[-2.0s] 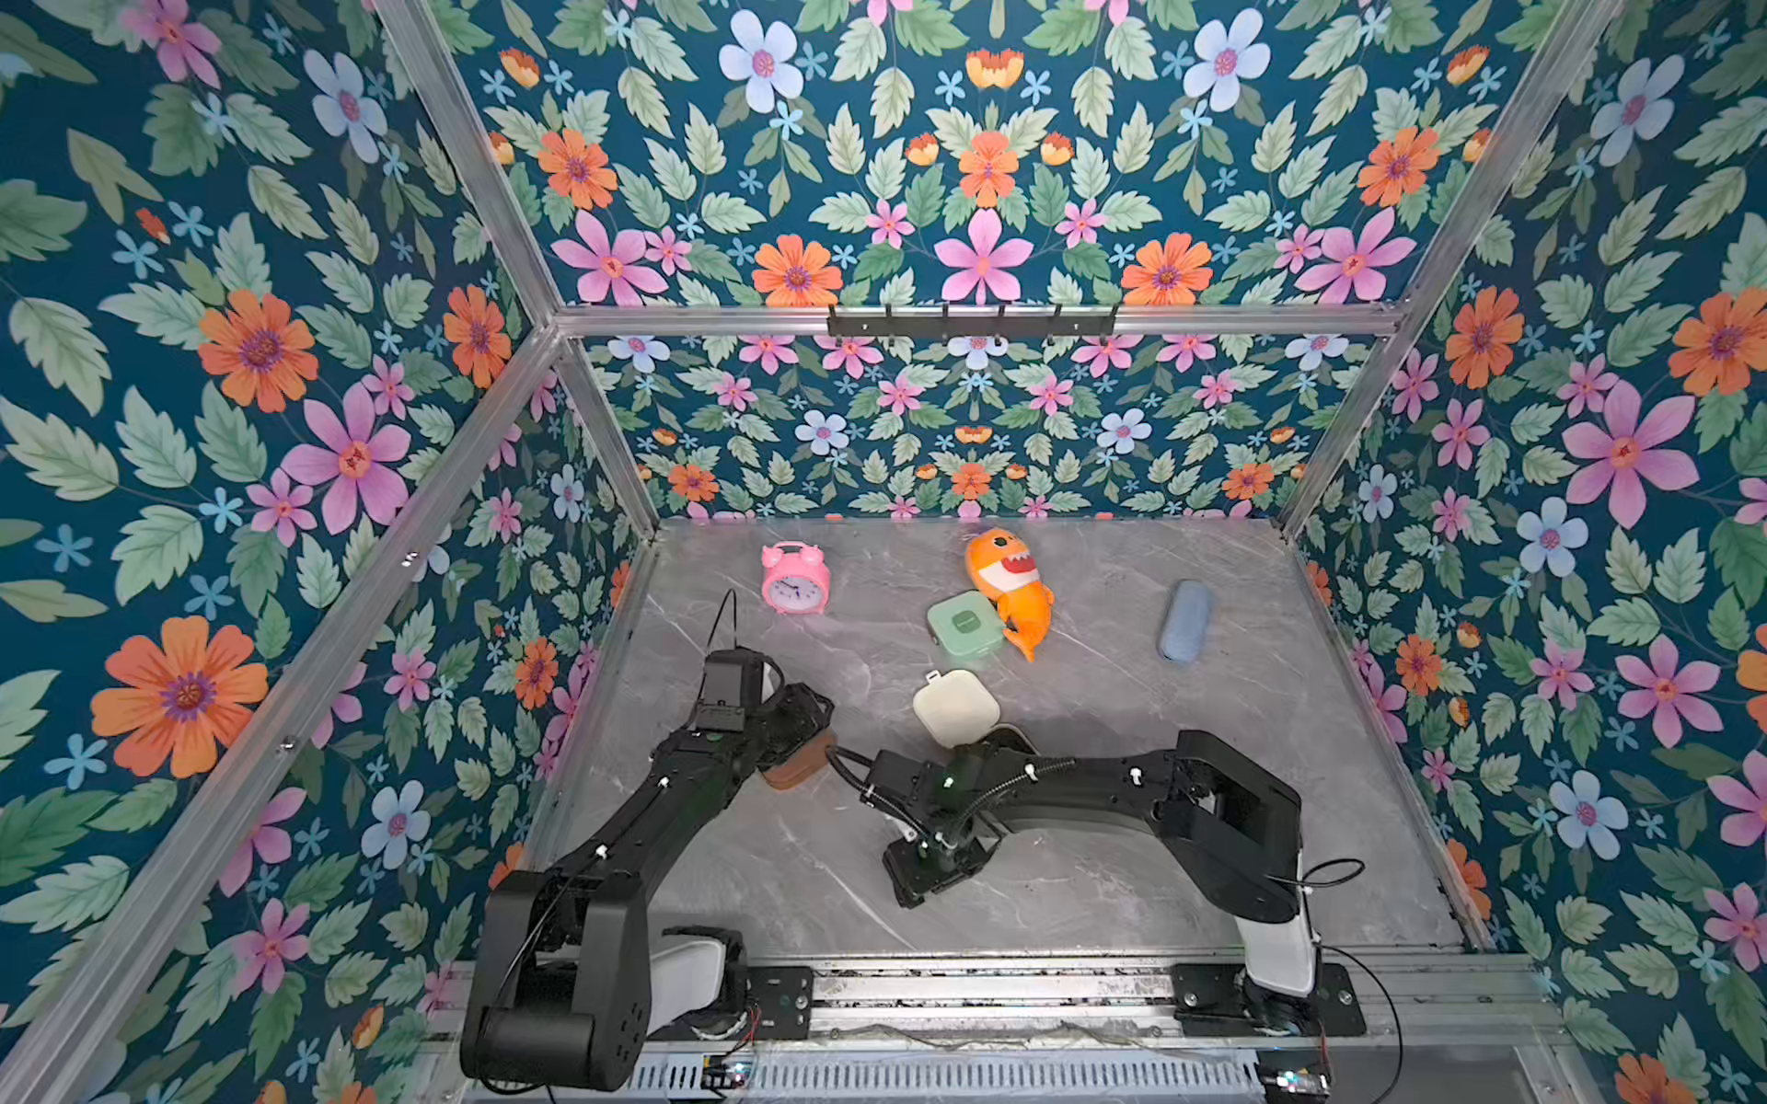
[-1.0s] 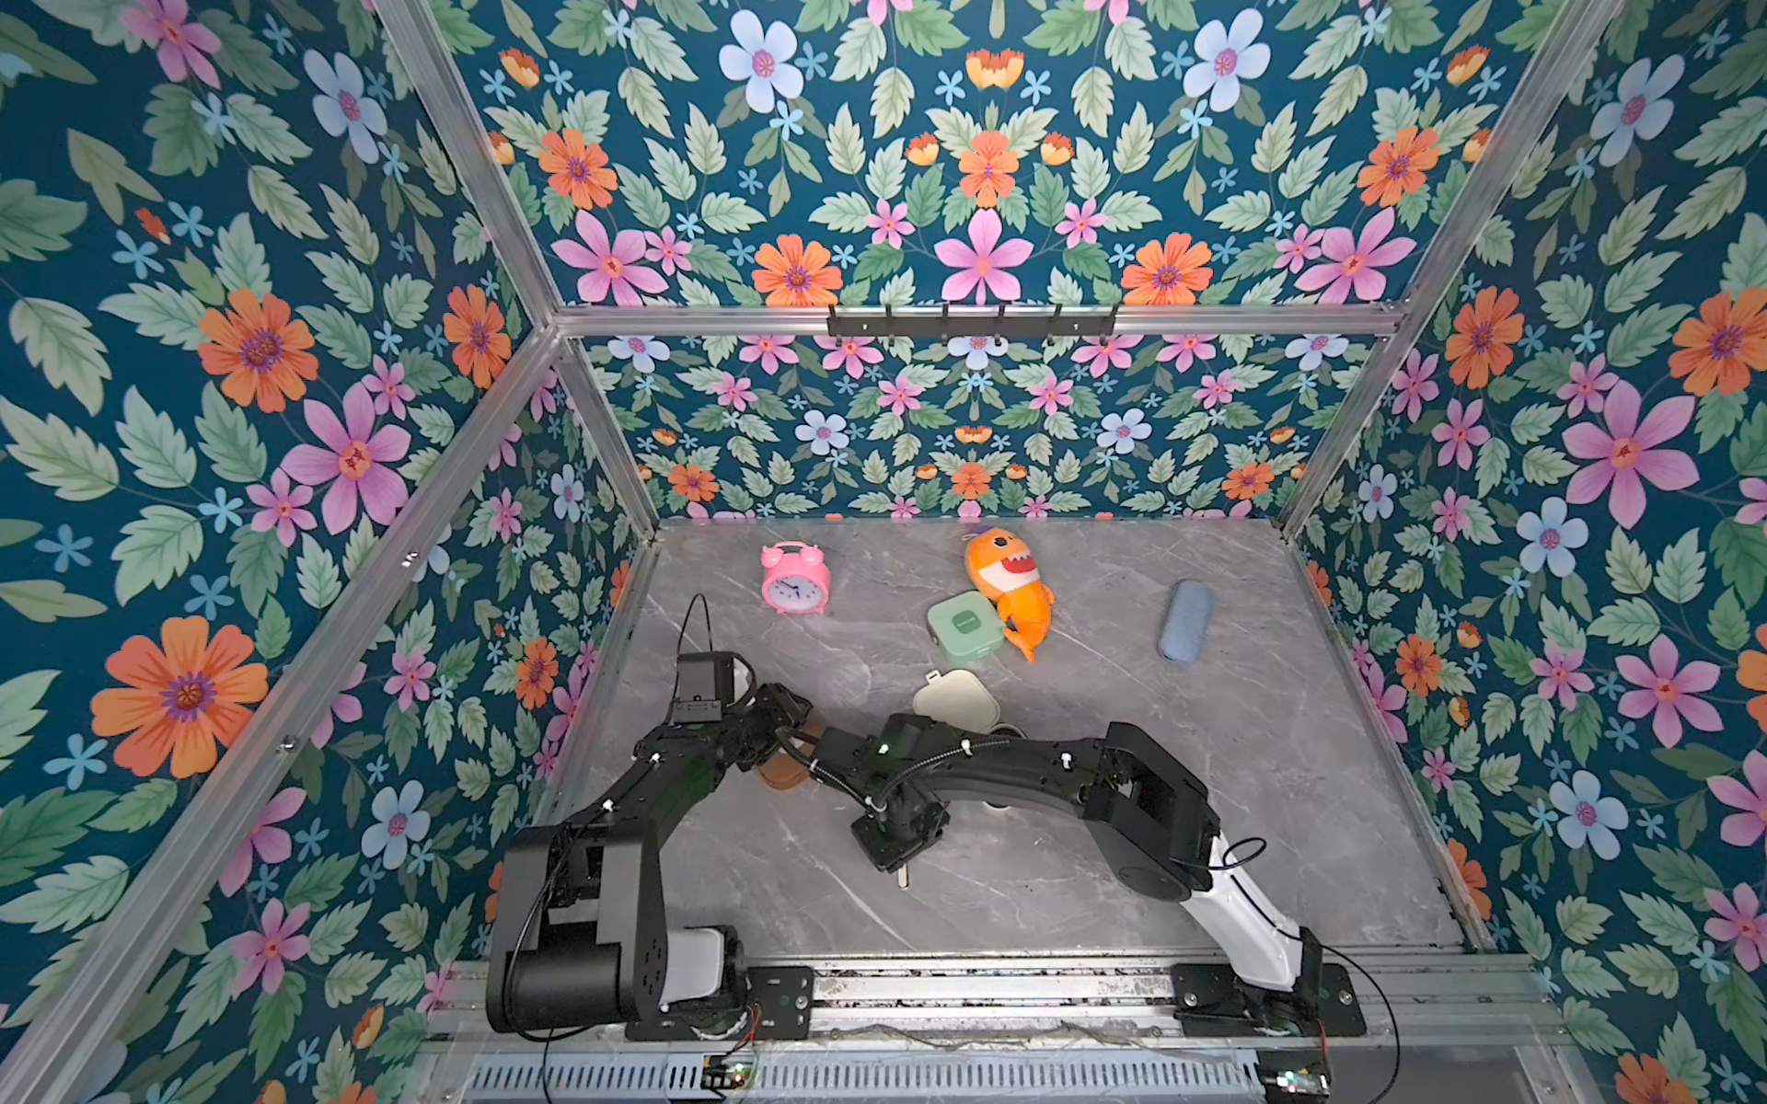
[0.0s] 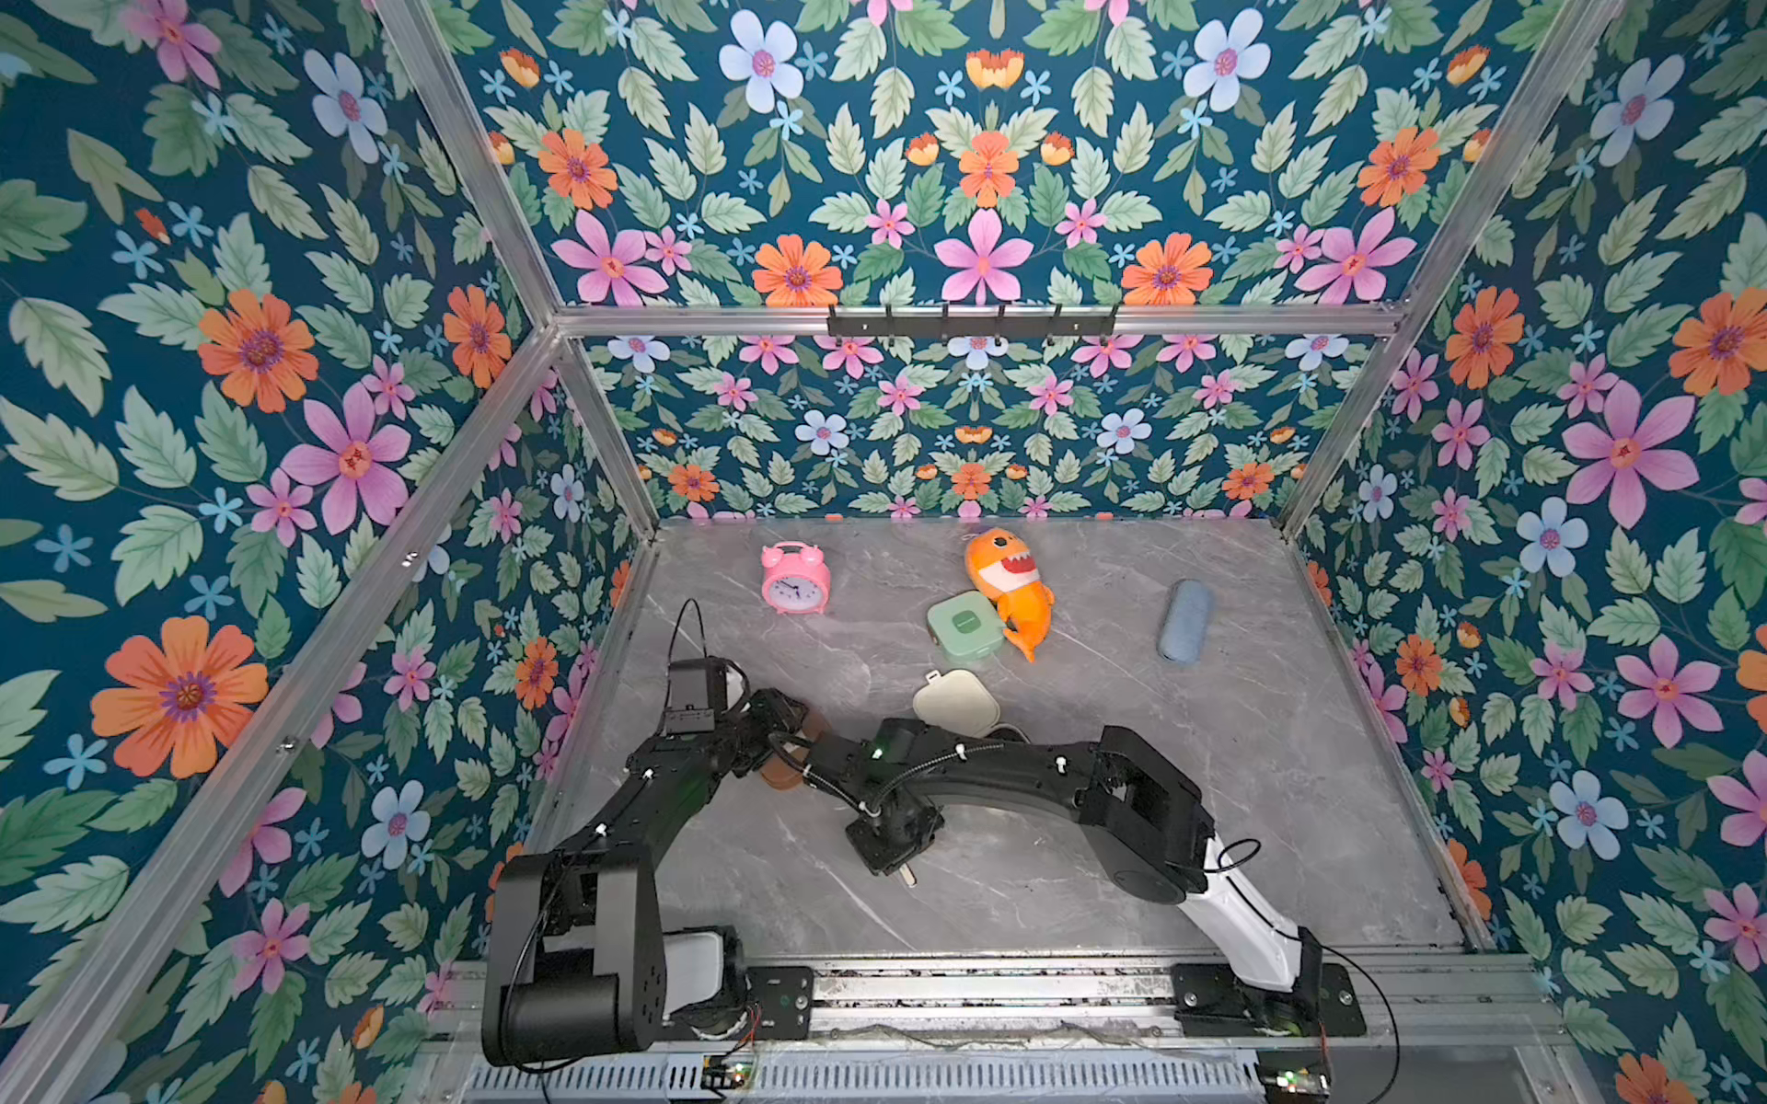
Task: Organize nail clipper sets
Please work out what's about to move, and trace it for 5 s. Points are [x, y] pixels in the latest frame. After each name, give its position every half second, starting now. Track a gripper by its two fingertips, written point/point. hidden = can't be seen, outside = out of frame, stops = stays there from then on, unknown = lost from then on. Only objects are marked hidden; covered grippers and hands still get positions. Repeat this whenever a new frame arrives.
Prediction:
silver nail clipper: [903, 867] [906, 867] [944, 828] [976, 802] [1008, 776] [999, 788] [991, 800] stops
robot's left gripper: [784, 730]/[805, 710] [784, 733]/[805, 712] [809, 726]/[830, 706] [921, 695]/[942, 680] [948, 694]/[968, 679] [947, 702]/[966, 688] [937, 704]/[955, 690] stops
robot's right gripper: [888, 864]/[905, 852] [899, 861]/[907, 854] [932, 813]/[940, 809] [1010, 759]/[1018, 756] [1002, 747]/[1009, 744] [1009, 754]/[1015, 751] [995, 784]/[1001, 781] [994, 794]/[1001, 791] [991, 792]/[1003, 788] [993, 793]/[1010, 787] [991, 778]/[1005, 773]

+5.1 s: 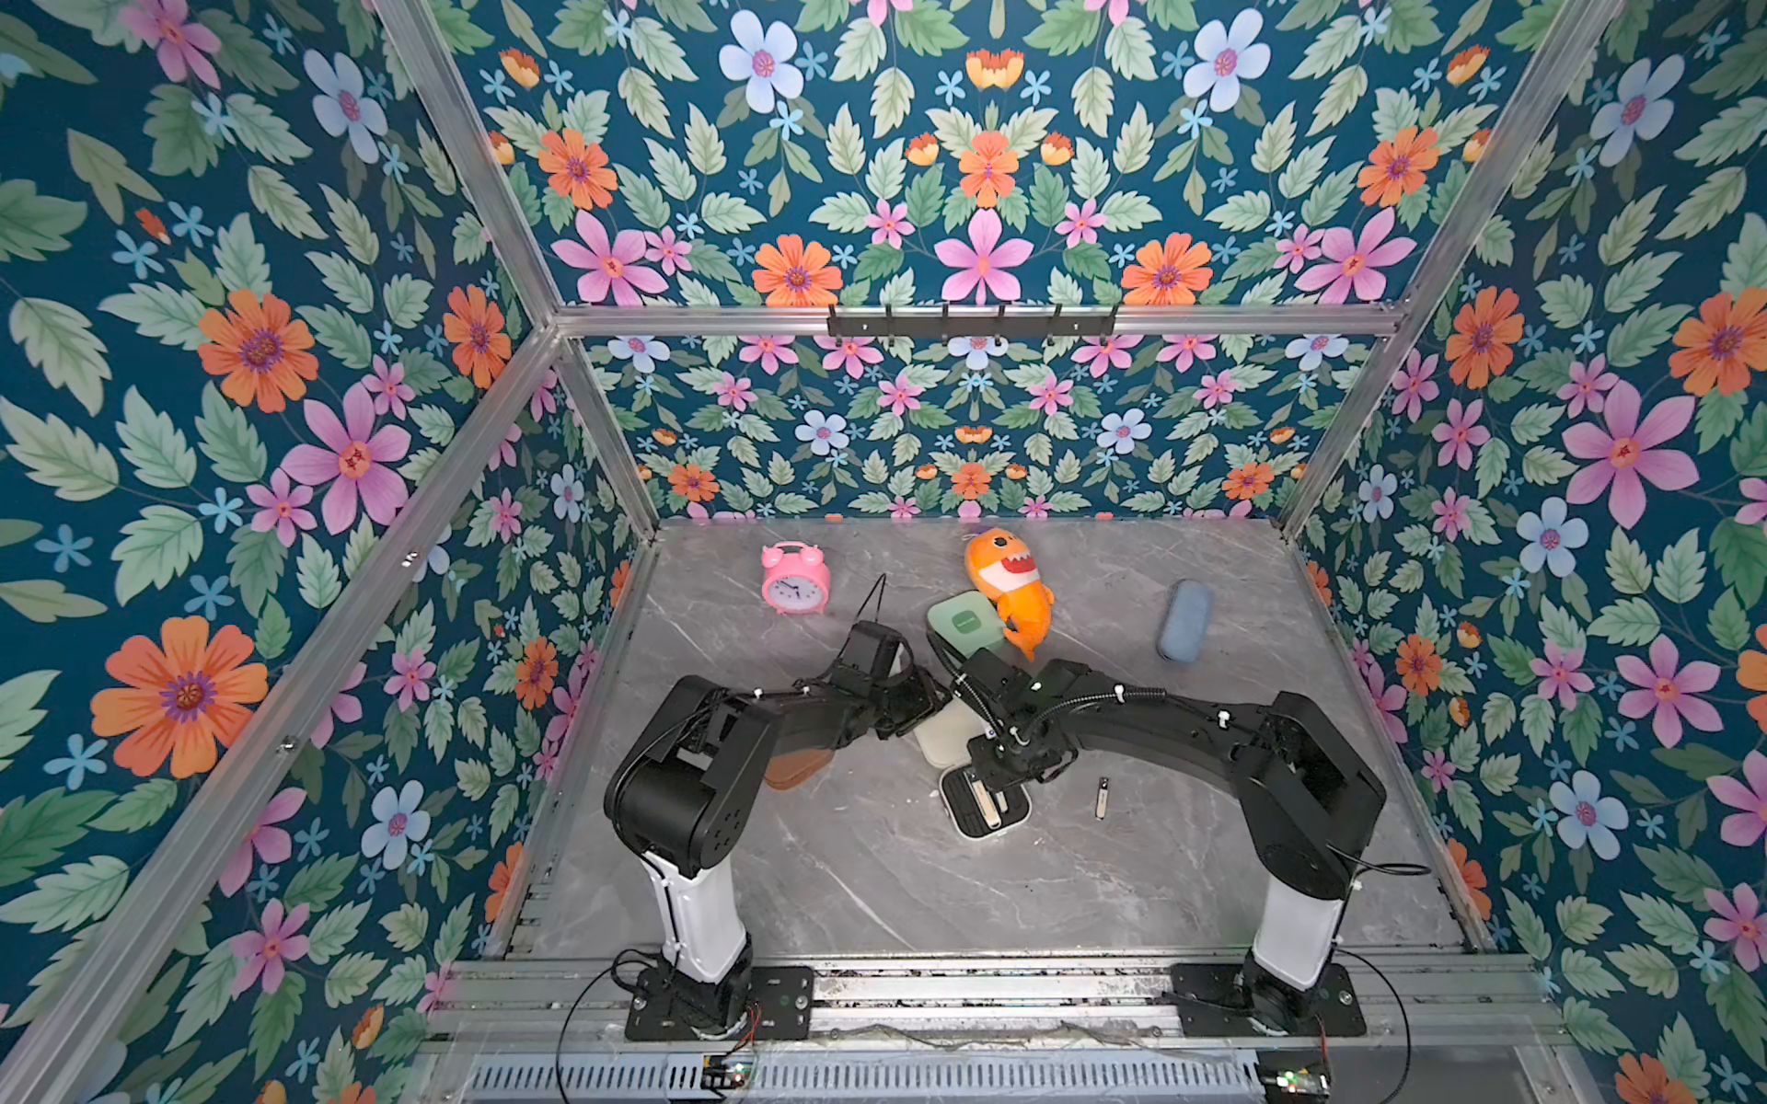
silver nail clipper: [1102, 798] [1102, 798] [1102, 798] [1102, 798] [1102, 798] [1102, 798] [1102, 798] [1071, 786] [1019, 767] [1005, 783] [1008, 792]
robot's right gripper: [992, 777]/[1003, 773] [990, 768]/[997, 765] [988, 777]/[996, 774] [989, 780]/[995, 777] [984, 756]/[1002, 750] [1072, 773]/[1109, 773] [1082, 789]/[1114, 792] [1082, 781]/[1090, 782] [1008, 748]/[1015, 747] [993, 762]/[999, 759] [998, 774]/[1005, 772]

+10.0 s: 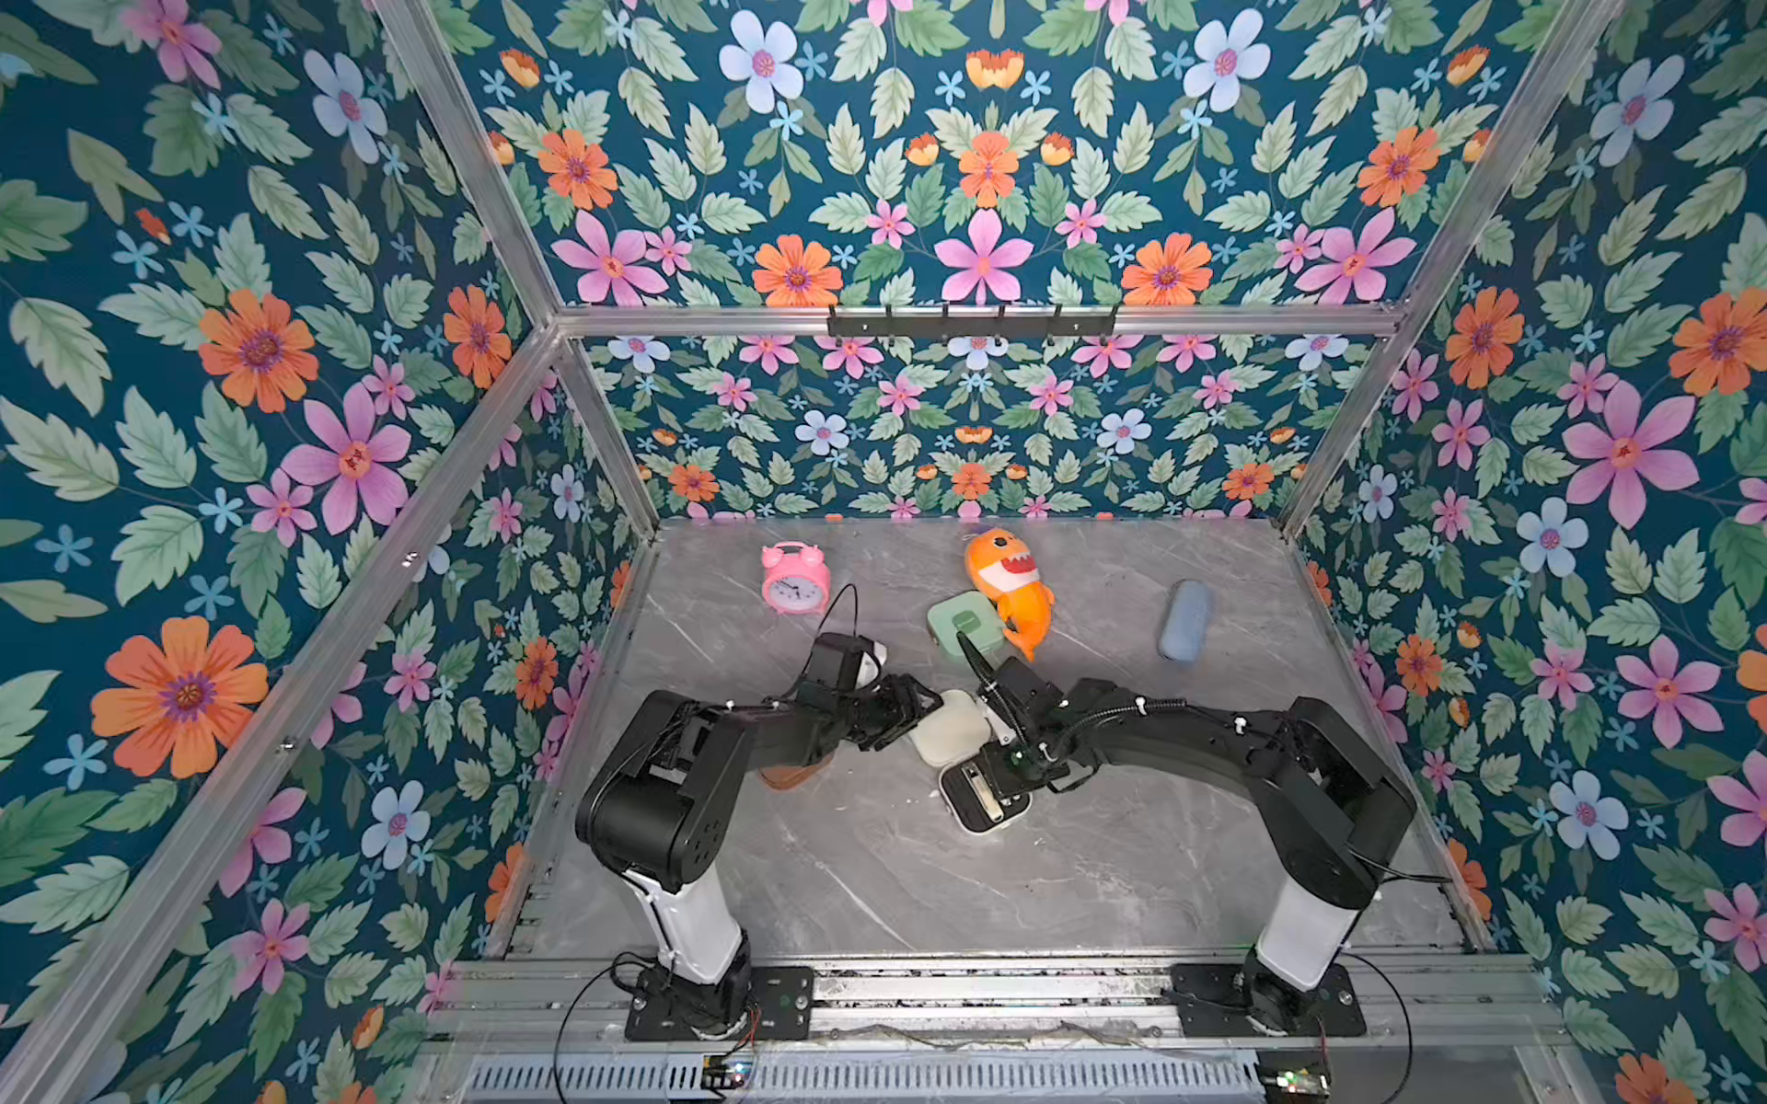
silver nail clipper: [1005, 787] [1005, 784] [1005, 782] [1001, 773] [997, 760] [998, 750] [994, 748] hidden hidden hidden hidden
robot's left gripper: [914, 720]/[939, 702] [908, 706]/[933, 689] [878, 744]/[910, 722] [893, 728]/[920, 710] [910, 721]/[934, 707] [926, 718]/[951, 713] [970, 737]/[993, 736] [975, 746]/[987, 742] [972, 744]/[985, 739] [945, 720]/[968, 713] [940, 742]/[963, 741]
robot's right gripper: [997, 781]/[999, 780] [1009, 772]/[1030, 766] [1040, 826]/[1063, 824] [1022, 822]/[1043, 822] [1012, 801]/[1031, 802] [1015, 787]/[1034, 788] [1025, 760]/[1043, 764] [1015, 750]/[1033, 757] [991, 758]/[1008, 765] stops

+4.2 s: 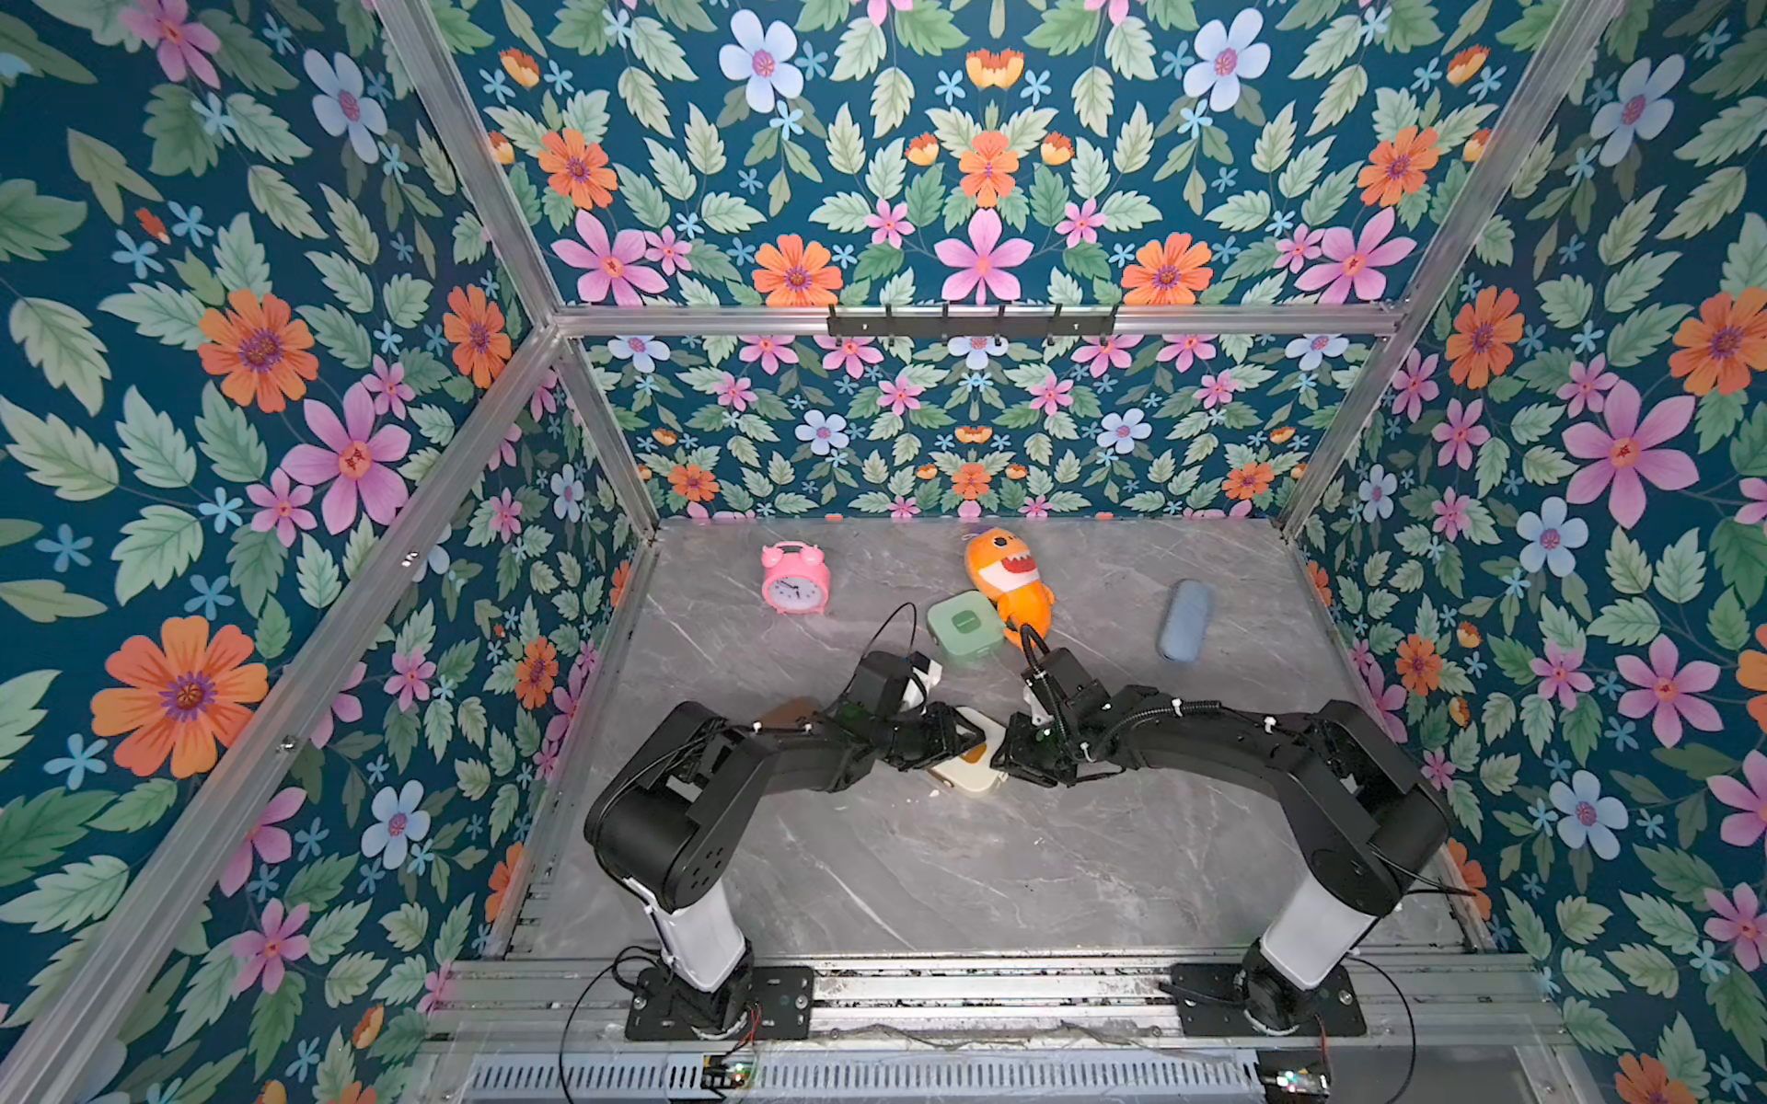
robot's left gripper: [967, 742]/[981, 736] [925, 729]/[953, 724] [941, 749]/[964, 748] [907, 692]/[968, 686] [891, 626]/[938, 628] [917, 728]/[961, 736] [945, 747]/[968, 754] [945, 748]/[967, 753] [945, 749]/[966, 754] [946, 749]/[966, 754] [931, 746]/[960, 752]
robot's right gripper: [992, 764]/[1008, 771] [990, 763]/[1006, 771] [986, 766]/[1002, 775] [1005, 725]/[1038, 739] [1068, 692]/[1105, 700] [996, 758]/[1030, 767] [989, 767]/[1014, 776] [995, 769]/[1022, 778] [993, 769]/[1021, 779] [988, 768]/[1016, 779] [996, 748]/[1033, 763]

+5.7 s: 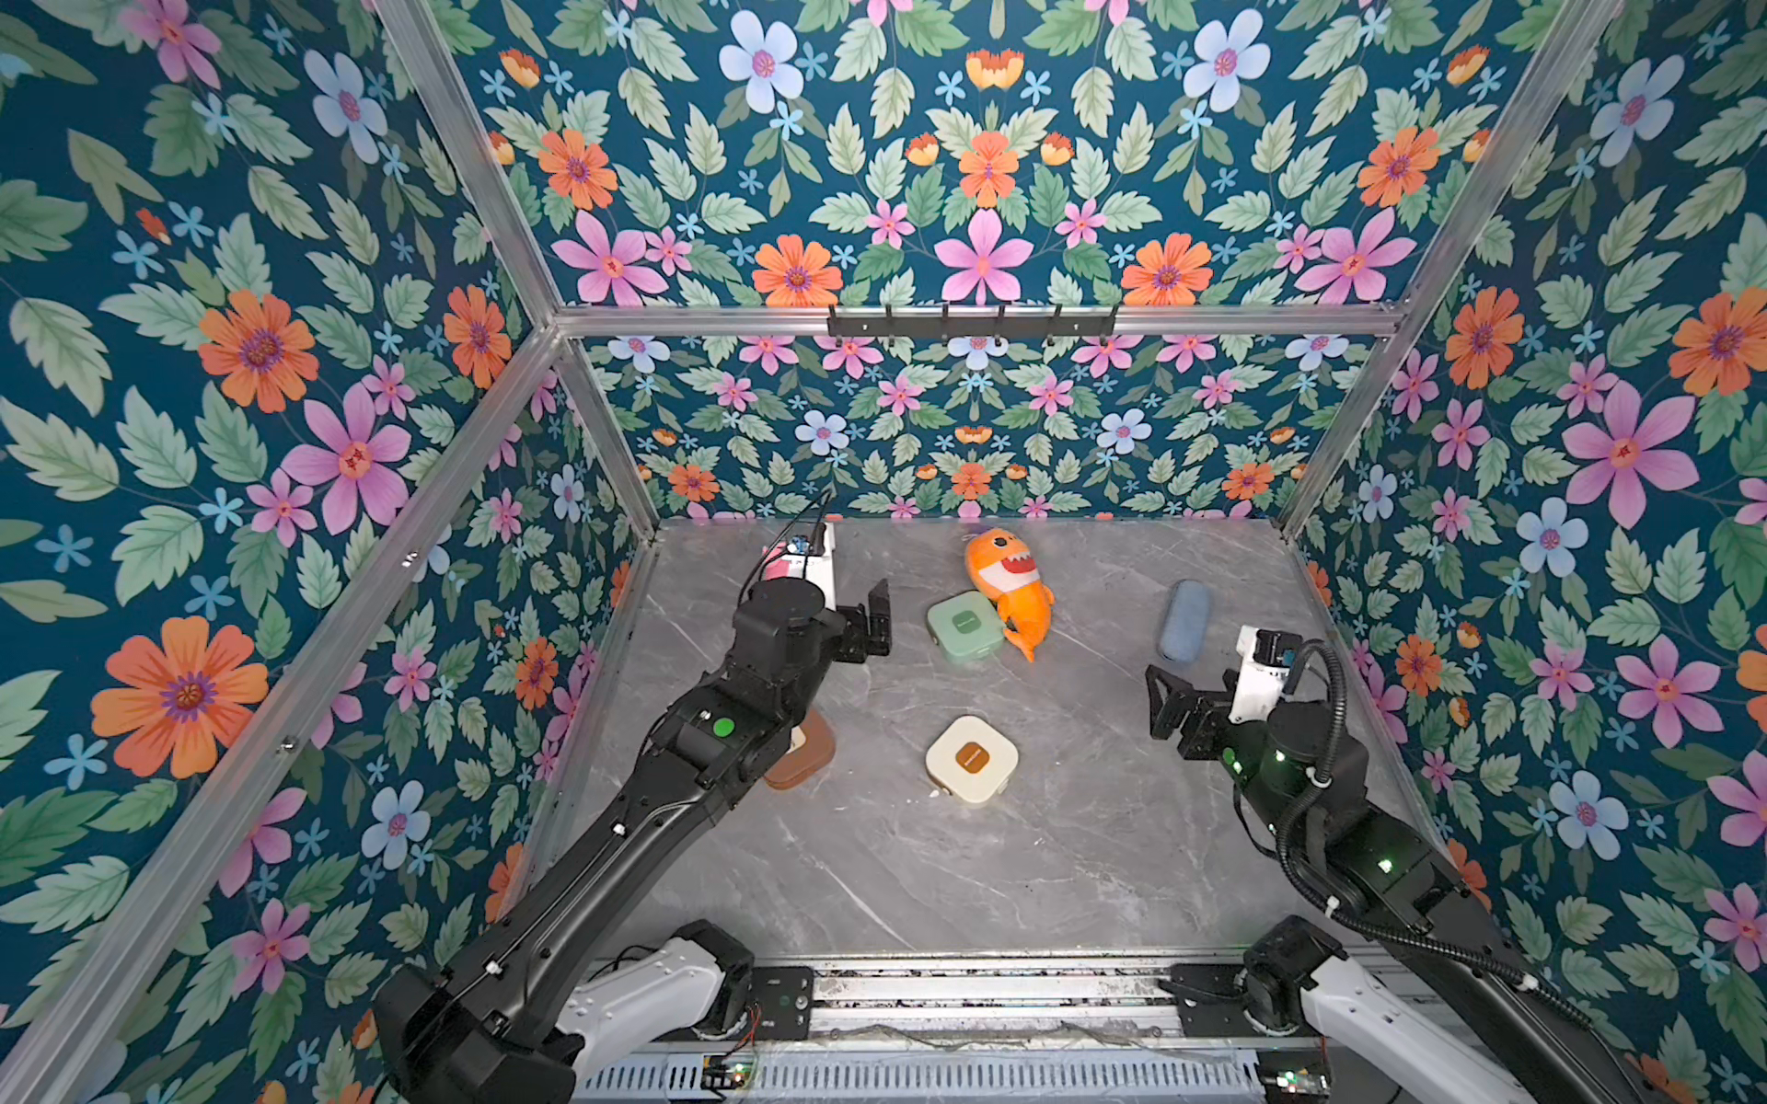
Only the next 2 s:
robot's left gripper: [807, 579]/[885, 587] [659, 670]/[733, 651] [667, 702]/[732, 682] [683, 677]/[748, 662] [684, 676]/[750, 662]
robot's right gripper: [1145, 671]/[1217, 675] [1225, 692]/[1300, 713] [1199, 696]/[1266, 713] [1184, 671]/[1250, 682] [1184, 671]/[1250, 682]

